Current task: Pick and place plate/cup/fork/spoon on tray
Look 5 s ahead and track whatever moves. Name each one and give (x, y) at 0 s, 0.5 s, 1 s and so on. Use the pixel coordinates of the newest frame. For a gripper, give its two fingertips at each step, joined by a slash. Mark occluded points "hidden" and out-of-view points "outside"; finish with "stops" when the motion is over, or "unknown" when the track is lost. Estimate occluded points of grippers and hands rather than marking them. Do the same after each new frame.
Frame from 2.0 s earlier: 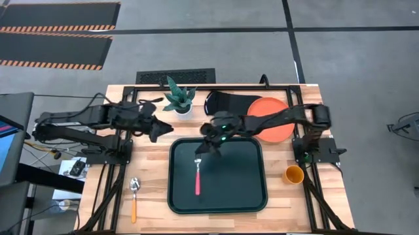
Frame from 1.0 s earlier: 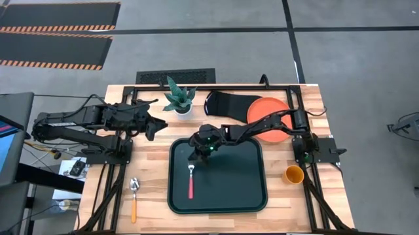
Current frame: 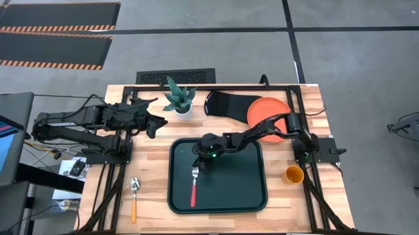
spoon with orange handle: (134, 200) (134, 200) (134, 200) (134, 200) (134, 200) (134, 200) (134, 201) (130, 203) (142, 201) (167, 190) (182, 171)
robot's left gripper: (165, 119)/(167, 121) (165, 118)/(167, 120) (165, 121)/(167, 123) (152, 151)/(155, 155) (144, 170)/(148, 178) (131, 176)/(137, 183) (130, 176)/(136, 183) (134, 184)/(134, 185) (145, 186)/(145, 186) (167, 169)/(167, 169) (181, 152)/(181, 152)
robot's right gripper: (193, 166)/(193, 165) (192, 163)/(192, 162) (191, 163)/(191, 157) (192, 141)/(192, 134) (198, 141)/(197, 133) (198, 145)/(197, 138) (199, 146)/(198, 139) (199, 147)/(199, 139) (201, 143)/(200, 136) (194, 144)/(194, 139) (187, 151)/(186, 146)

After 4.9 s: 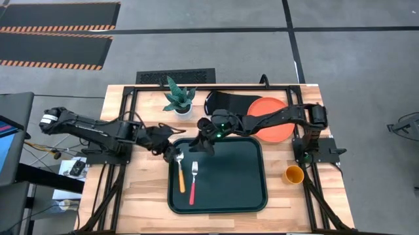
spoon with orange handle: (181, 171) (185, 173) (188, 174) (188, 173) (189, 172) (187, 176) (185, 179) stops
robot's left gripper: (180, 152)/(180, 152) (188, 154)/(188, 154) (189, 154)/(189, 154) (189, 152)/(189, 152) (181, 153)/(184, 156) (166, 148)/(170, 152) (163, 143)/(168, 146) (163, 141)/(168, 144) (164, 140)/(169, 143) (164, 139)/(169, 143) (163, 136)/(169, 139)
robot's right gripper: (188, 151)/(188, 146) (185, 152)/(185, 147) (185, 153)/(185, 149) (186, 151)/(186, 151) (187, 146)/(187, 146) (182, 159)/(182, 159) (182, 159)/(182, 159) (183, 161)/(183, 159) (182, 162)/(184, 158) (193, 136)/(195, 131) (245, 114)/(250, 107)

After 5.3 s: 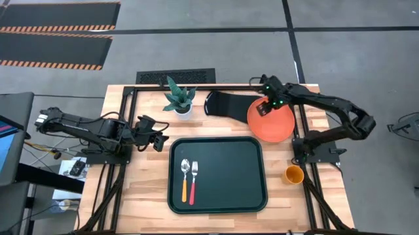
round coral plate: (270, 119) (270, 119) (271, 119) (271, 118) (271, 117) (274, 109) (262, 102) (231, 120) (227, 146) (230, 156) (232, 157)
robot's right gripper: (261, 108)/(268, 104) (268, 97)/(276, 97) (258, 124)/(264, 119) (264, 143)/(268, 136) (266, 140)/(270, 136) (265, 132)/(265, 132) (255, 116)/(255, 116) (236, 147)/(236, 147) (239, 173)/(239, 173) (248, 178)/(248, 178) (249, 181)/(249, 181)

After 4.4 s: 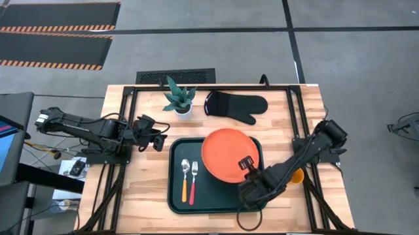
round coral plate: (230, 155) (232, 157) (233, 158) (232, 157) (232, 162) stops
robot's right gripper: (248, 176)/(248, 176) (249, 181)/(249, 181) (252, 178)/(252, 178) (249, 179)/(249, 179) (248, 181)/(248, 181) (246, 183)/(246, 183) (244, 184)/(244, 184) stops

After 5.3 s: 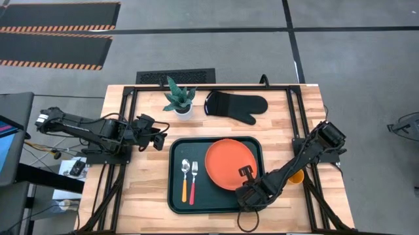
round coral plate: (230, 164) (234, 172) (237, 176) stops
robot's right gripper: (244, 190)/(244, 190) (247, 199)/(247, 199) (250, 203)/(249, 203) (248, 204)/(248, 204) (248, 204)/(248, 204) (248, 204)/(248, 204) (249, 206)/(248, 203) (249, 205)/(248, 203) (249, 206)/(248, 203) (252, 212)/(249, 205) (260, 201)/(258, 192)

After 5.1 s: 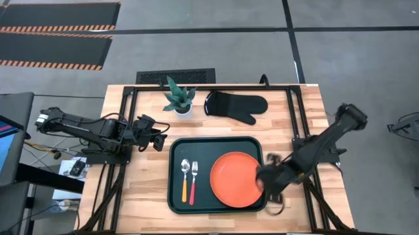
small orange cup: (293, 175) (293, 175) (293, 175) (293, 175) (293, 175) (293, 175) (293, 175) (293, 175) (293, 175) (287, 165) (278, 152)
robot's right gripper: (263, 191)/(263, 182) (288, 158)/(296, 153) (293, 167)/(302, 162) (295, 170)/(303, 165) (296, 172)/(303, 167) (301, 171)/(302, 170) (301, 171)/(302, 171) (298, 172)/(302, 170) (298, 172)/(301, 170) (295, 166)/(295, 166) (276, 138)/(276, 138)

